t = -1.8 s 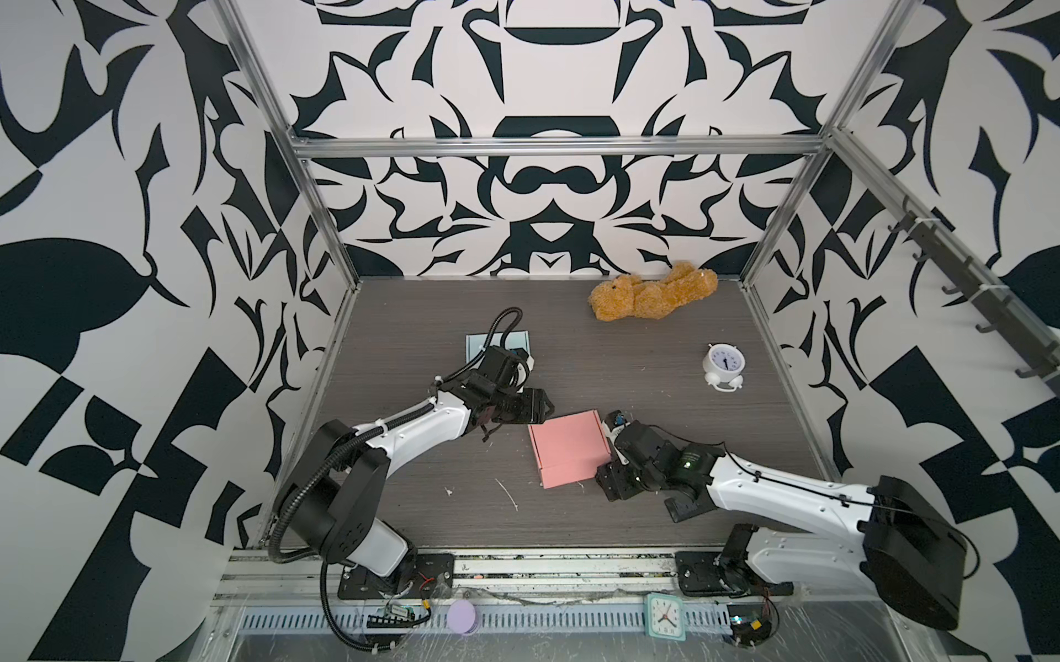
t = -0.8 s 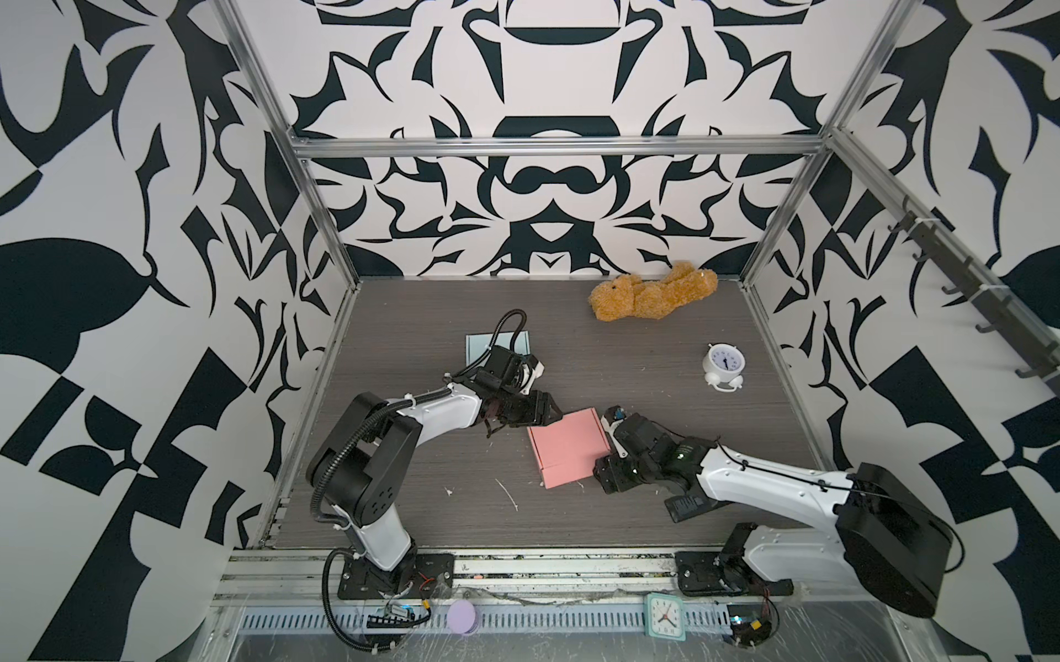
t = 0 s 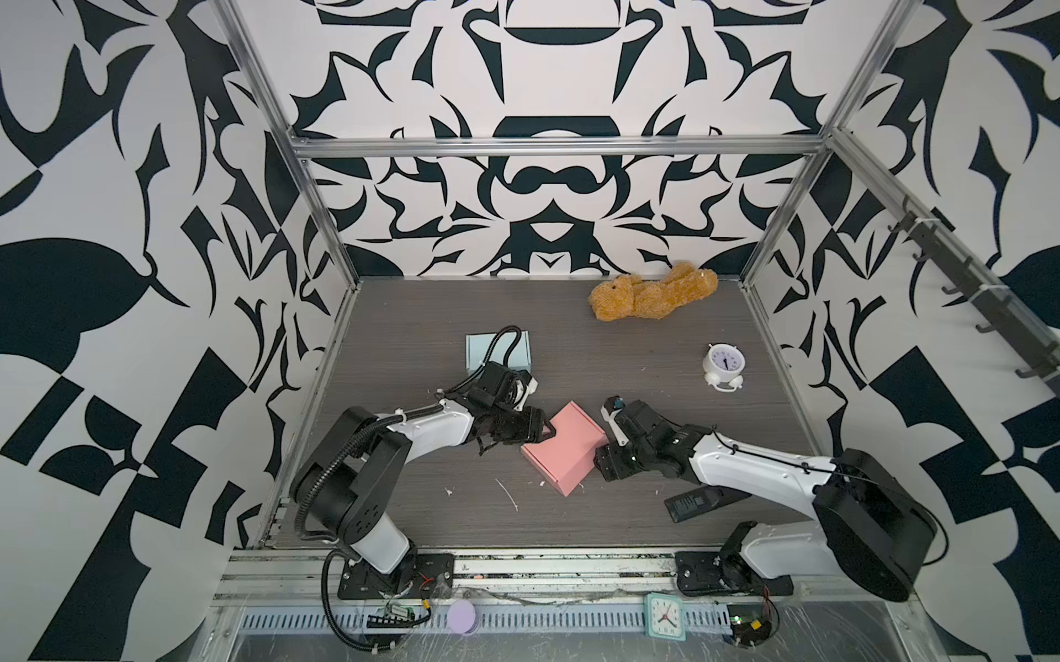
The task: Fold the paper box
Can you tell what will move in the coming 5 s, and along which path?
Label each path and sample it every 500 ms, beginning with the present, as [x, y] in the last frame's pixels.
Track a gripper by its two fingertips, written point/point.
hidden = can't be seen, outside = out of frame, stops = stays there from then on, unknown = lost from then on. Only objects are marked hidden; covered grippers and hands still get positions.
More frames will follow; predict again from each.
robot's left gripper: [536, 435]/[555, 434] [532, 449]/[551, 447] [532, 455]/[551, 453] [528, 460]/[549, 458] [521, 462]/[545, 460] [527, 473]/[550, 473] [531, 477]/[553, 478] [535, 482]/[557, 482] [537, 484]/[559, 484] [537, 485]/[559, 484] [528, 480]/[553, 480]
robot's right gripper: [595, 463]/[625, 451] [591, 459]/[620, 448] [587, 454]/[615, 443] [584, 452]/[612, 441] [598, 460]/[624, 450] [602, 472]/[618, 466] [597, 479]/[608, 475] [589, 482]/[598, 478] [587, 483]/[597, 478] [587, 484]/[598, 480] [594, 475]/[605, 471]

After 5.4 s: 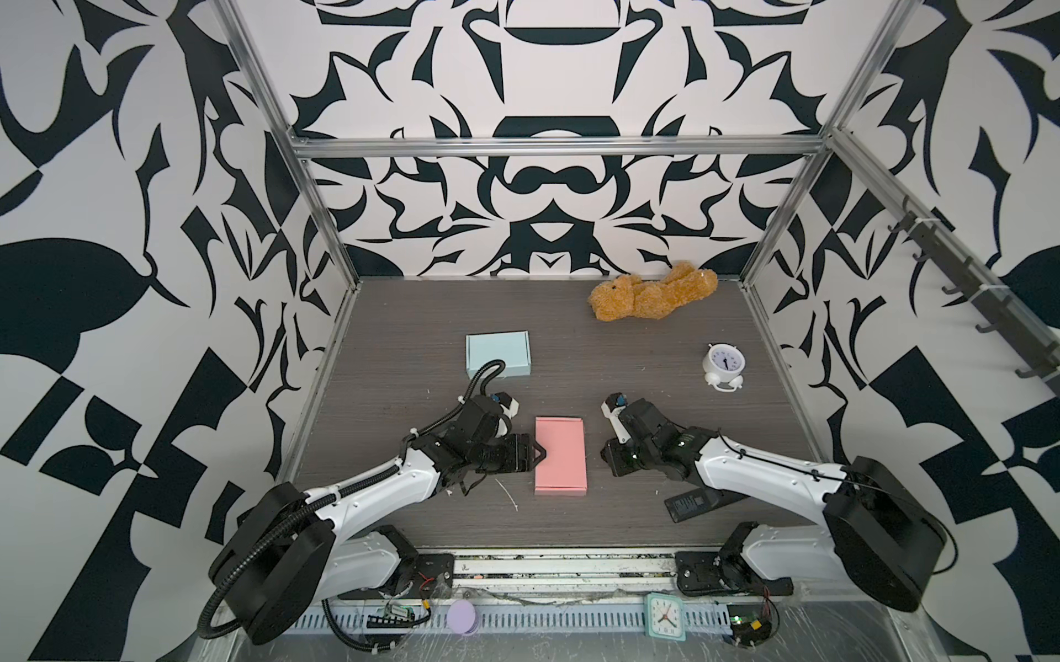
robot's left gripper: [520, 456]/[544, 454] [522, 439]/[546, 435] [531, 434]/[553, 430] [535, 433]/[556, 429] [537, 432]/[558, 427] [538, 432]/[559, 427] [525, 424]/[547, 418] [508, 429]/[533, 425] [504, 453]/[532, 452] [505, 476]/[537, 481] [513, 492]/[543, 498]
robot's right gripper: [602, 455]/[611, 452] [597, 445]/[605, 443] [589, 434]/[595, 433] [584, 432]/[590, 430] [582, 433]/[589, 432] [584, 436]/[592, 434] [585, 436]/[600, 432] [595, 436]/[620, 427] [578, 420]/[606, 406] [558, 410]/[587, 395] [546, 420]/[572, 407]

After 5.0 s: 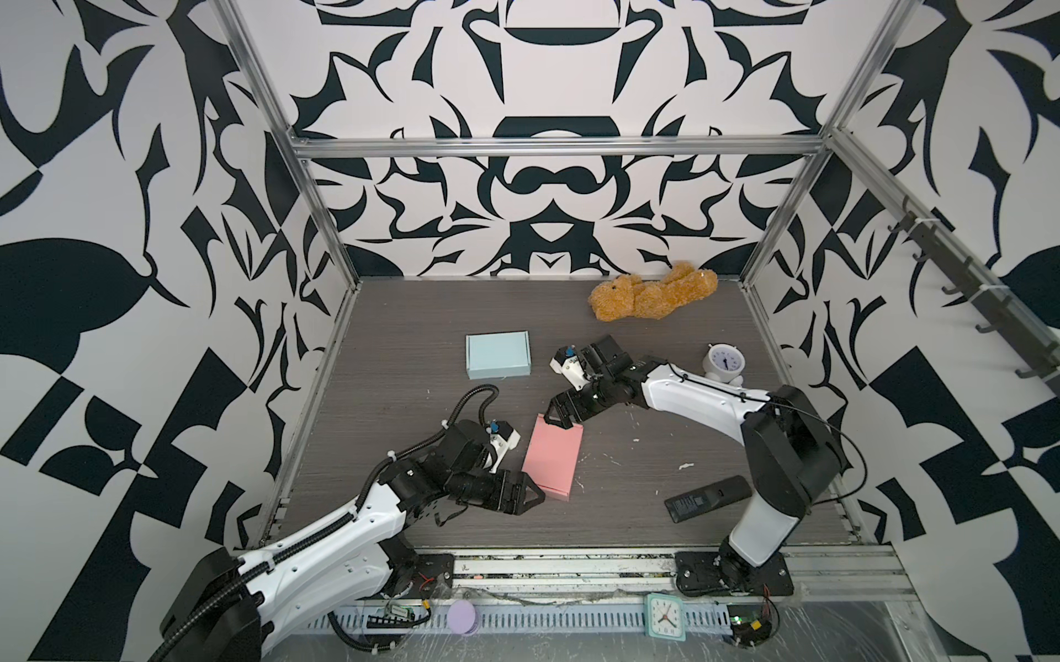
pink paper box: [552, 457] [554, 455] [560, 453] [565, 450] [567, 446] stops
robot's left gripper: [513, 492]/[543, 498] [523, 488]/[554, 493] [525, 481]/[555, 485] [523, 469]/[554, 472] [525, 459]/[555, 460] [528, 437]/[556, 436] [526, 427]/[552, 424] [511, 426]/[540, 423] [507, 452]/[535, 449] [517, 453]/[543, 449] [526, 444]/[551, 441]
robot's right gripper: [546, 420]/[572, 407] [543, 425]/[566, 414] [549, 432]/[572, 420] [558, 434]/[582, 423] [567, 437]/[592, 428] [574, 436]/[598, 428] [577, 434]/[602, 426] [581, 429]/[607, 422] [583, 434]/[611, 427] [587, 448]/[614, 442] [584, 449]/[610, 444]

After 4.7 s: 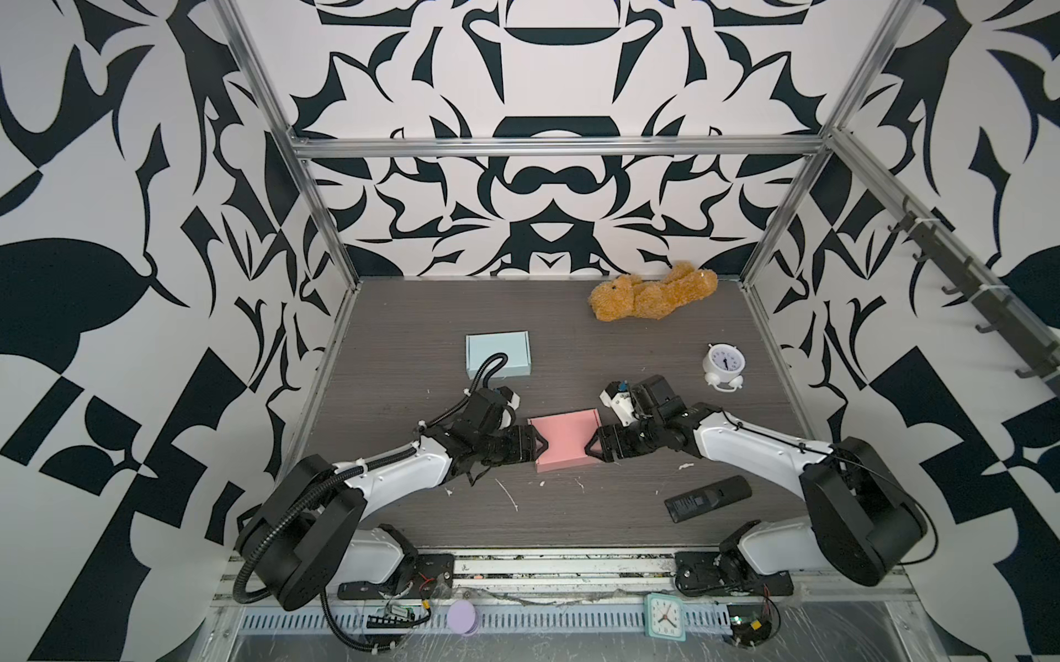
pink paper box: [566, 440] [568, 440] [568, 440] [572, 433] [575, 424] [580, 409] [579, 383] [581, 364] [581, 354] stops
robot's left gripper: [521, 449]/[547, 445] [530, 441]/[554, 437] [533, 440]/[557, 436] [537, 434]/[560, 430] [541, 420]/[566, 417] [546, 404]/[569, 400] [548, 377]/[570, 372] [550, 362]/[572, 357] [551, 353]/[573, 349] stops
robot's right gripper: [586, 450]/[613, 446] [584, 448]/[609, 443] [582, 447]/[606, 442] [581, 445]/[606, 441] [582, 432]/[608, 429] [584, 413]/[611, 412] [581, 385]/[608, 387] [581, 363]/[607, 366] [582, 351]/[608, 355] [579, 350]/[609, 354] [581, 340]/[612, 344]

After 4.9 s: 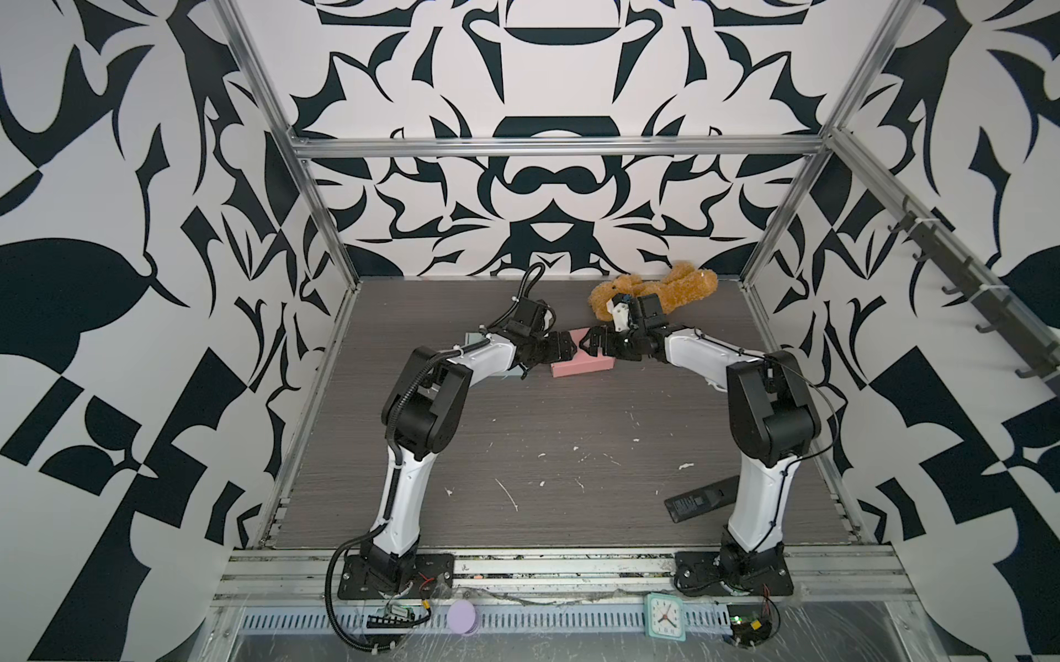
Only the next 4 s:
robot's left gripper: [549, 353]/[577, 349] [544, 350]/[576, 347] [519, 357]/[557, 355] [481, 370]/[523, 372] [419, 384]/[467, 381] [409, 397]/[454, 399] [412, 382]/[454, 385] [408, 378]/[449, 380] [405, 371]/[445, 372]
robot's right gripper: [580, 344]/[610, 348] [587, 345]/[619, 348] [602, 354]/[635, 354] [620, 367]/[657, 366] [657, 377]/[701, 377] [661, 380]/[705, 377] [671, 378]/[715, 380] [681, 378]/[725, 384] [682, 377]/[725, 383]

